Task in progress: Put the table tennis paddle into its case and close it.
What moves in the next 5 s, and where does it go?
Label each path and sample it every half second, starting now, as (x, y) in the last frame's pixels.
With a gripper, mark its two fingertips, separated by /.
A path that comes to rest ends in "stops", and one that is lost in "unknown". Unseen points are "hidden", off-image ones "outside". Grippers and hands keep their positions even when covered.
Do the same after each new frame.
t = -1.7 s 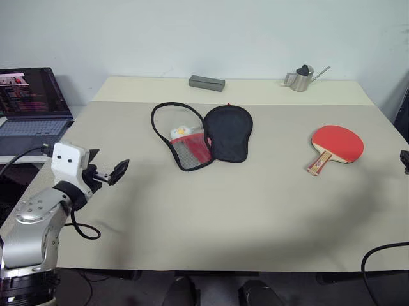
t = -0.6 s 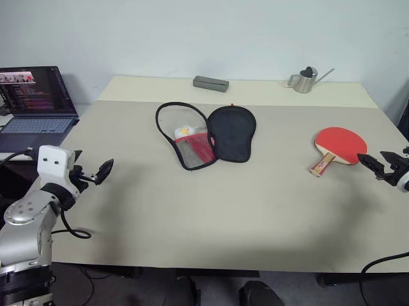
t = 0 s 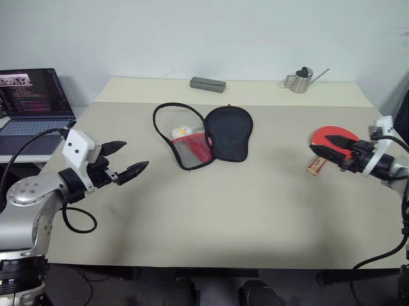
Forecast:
red and black paddle case: (204, 135) (204, 135) (204, 135) (204, 135) (204, 135) (204, 135) (203, 135) (203, 135) (208, 136) (225, 146) (232, 158)
white plush zipper charm: (181, 133) (181, 133) (181, 133) (181, 133) (181, 133) (181, 133) (181, 133) (182, 133) (185, 131) (195, 130) (203, 131)
left gripper: (127, 143)/(149, 161) (139, 135)/(159, 155) (149, 128)/(166, 149) (153, 122)/(170, 142) (159, 122)/(175, 142) (163, 125)/(177, 145) (163, 125)/(178, 145) (165, 127)/(179, 148) (176, 137)/(189, 159) (192, 142)/(204, 165) (190, 138)/(203, 160)
right gripper: (309, 145)/(325, 136) (267, 145)/(284, 138) (240, 145)/(257, 140) (235, 147)/(252, 140) (234, 146)/(246, 139) (234, 145)/(244, 138) (234, 141)/(244, 138) (236, 148)/(242, 146) (244, 151)/(247, 149) (264, 161)/(267, 159) (270, 178)/(273, 177)

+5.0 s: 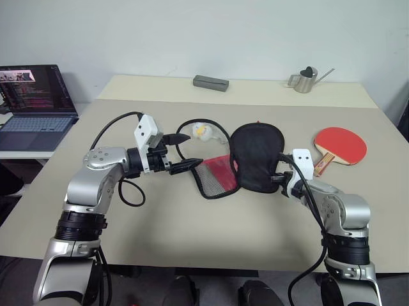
red table tennis paddle: (336, 147) (336, 147) (336, 147) (336, 147) (336, 147) (336, 147) (336, 147) (330, 145) (326, 141) (304, 138) (293, 135)
red and black paddle case: (232, 158) (234, 159) (236, 161) (237, 162) (237, 162) (237, 162) (235, 161) (233, 161) (233, 161) (225, 162) (220, 163)
white plush zipper charm: (203, 131) (204, 132) (205, 134) (206, 135) (206, 135) (206, 135) (205, 135) (203, 135) (203, 135) (197, 135) (194, 135)
left gripper: (190, 138)/(203, 160) (194, 138)/(206, 160) (197, 138)/(209, 160) (199, 138)/(212, 161) (202, 135)/(211, 161) (204, 133)/(211, 161) (206, 133)/(212, 161) (209, 132)/(214, 161) (207, 130)/(211, 159) (187, 130)/(195, 158) (177, 131)/(187, 157)
right gripper: (270, 178)/(273, 177) (273, 176)/(281, 171) (275, 173)/(288, 165) (274, 173)/(293, 162) (291, 161)/(313, 156) (305, 152)/(330, 151) (309, 154)/(334, 156) (315, 157)/(330, 160) (319, 152)/(328, 155) (303, 147)/(312, 147) (295, 141)/(305, 139)

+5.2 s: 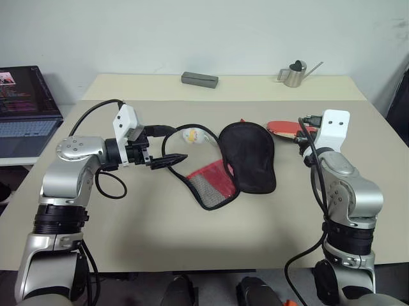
red table tennis paddle: (296, 133) (293, 147) (293, 147) (292, 146) (289, 145) (279, 137) (253, 134) (244, 143) (244, 147) stops
left gripper: (178, 130)/(188, 156) (185, 128)/(195, 154) (203, 129)/(209, 159) (207, 130)/(212, 161) (205, 129)/(209, 160) (186, 130)/(193, 159) (172, 133)/(181, 160) (171, 135)/(181, 162) (172, 134)/(181, 162) (173, 132)/(182, 160) (169, 131)/(179, 159)
right gripper: (298, 138)/(308, 136) (297, 163)/(307, 162) (291, 155)/(311, 154) (282, 162)/(301, 160) (286, 160)/(300, 159) (279, 155)/(291, 153) (254, 154)/(266, 151) (243, 162)/(256, 160) (243, 166)/(256, 164) (243, 166)/(256, 163) (242, 162)/(259, 158)

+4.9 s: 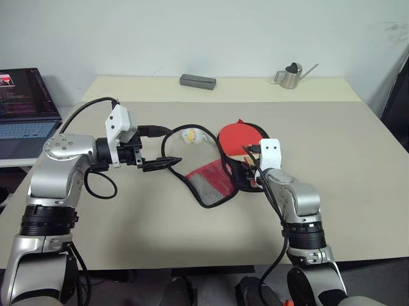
red table tennis paddle: (243, 149) (243, 149) (245, 149) (245, 149) (247, 149) (249, 150) stops
red and black paddle case: (219, 163) (219, 163) (219, 163) (219, 163) (220, 163) (223, 163) (236, 157) (250, 155) stops
white plush zipper charm: (193, 135) (193, 135) (193, 135) (193, 135) (195, 135) (198, 134) (202, 134) (201, 134) hidden (201, 134) (200, 134)
left gripper: (173, 131)/(182, 159) (152, 131)/(165, 155) (144, 137)/(158, 159) (149, 143)/(162, 161) (159, 147)/(167, 156) (175, 149)/(177, 152) (200, 139)/(200, 142) (236, 141)/(236, 144) (242, 134)/(242, 136) (211, 132)/(211, 135) (197, 138)/(197, 140)
right gripper: (242, 164)/(259, 161) (242, 155)/(262, 144) (243, 146)/(263, 130) (250, 144)/(269, 126) (256, 146)/(274, 129) (257, 149)/(276, 130) (267, 153)/(286, 133) (282, 154)/(303, 135) (283, 152)/(305, 135) (275, 149)/(295, 139) (269, 154)/(288, 149)

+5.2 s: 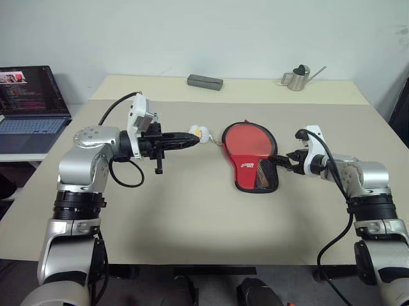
red table tennis paddle: (251, 150) (250, 149) (249, 149) (249, 150) (260, 161) (261, 173) (263, 190) (264, 203) (260, 204) (263, 205) (263, 205)
red and black paddle case: (251, 156) (250, 156) (249, 156) (251, 154) (262, 166) (263, 180) (264, 199) (266, 214) stops
white plush zipper charm: (199, 134) (199, 134) (199, 134) (199, 134) (214, 133) (216, 141) (222, 150) (225, 160) stops
left gripper: (199, 138)/(199, 141) (199, 139)/(199, 142) (197, 143)/(197, 146) (197, 152)/(197, 155) (202, 173)/(202, 176) (212, 184)/(211, 186) (215, 195)/(214, 198) (216, 209)/(214, 211) (217, 210)/(215, 213) (217, 210)/(217, 212) (206, 173)/(206, 175)
right gripper: (268, 157)/(286, 155) (261, 161)/(272, 161) (259, 161)/(266, 161) (260, 162)/(266, 162) (271, 174)/(276, 173) (271, 189)/(276, 189) (274, 208)/(279, 208) (277, 223)/(283, 223) (273, 222)/(279, 223) (300, 218)/(311, 214) (263, 199)/(274, 176)

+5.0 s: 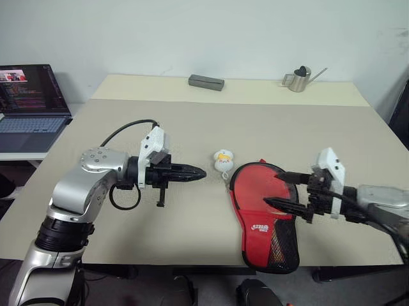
white plush zipper charm: (224, 161) (224, 161) (224, 161) (225, 161) (226, 161) (226, 161) (226, 161) (227, 162) (227, 163) (228, 166) (236, 161)
left gripper: (206, 173)/(206, 175) (192, 165)/(191, 167) (196, 160)/(195, 162) (203, 156)/(202, 159) (204, 150)/(217, 161) (213, 149)/(229, 161) (218, 151)/(234, 163) (223, 152)/(239, 165) (224, 154)/(240, 167) (226, 161)/(236, 170) (235, 159)/(240, 163)
right gripper: (263, 199)/(274, 176) (254, 195)/(264, 171) (244, 195)/(254, 172) (243, 198)/(253, 176) (242, 198)/(252, 177) (245, 198)/(255, 177) (247, 198)/(258, 178) (245, 199)/(256, 179) (243, 199)/(254, 179) stops

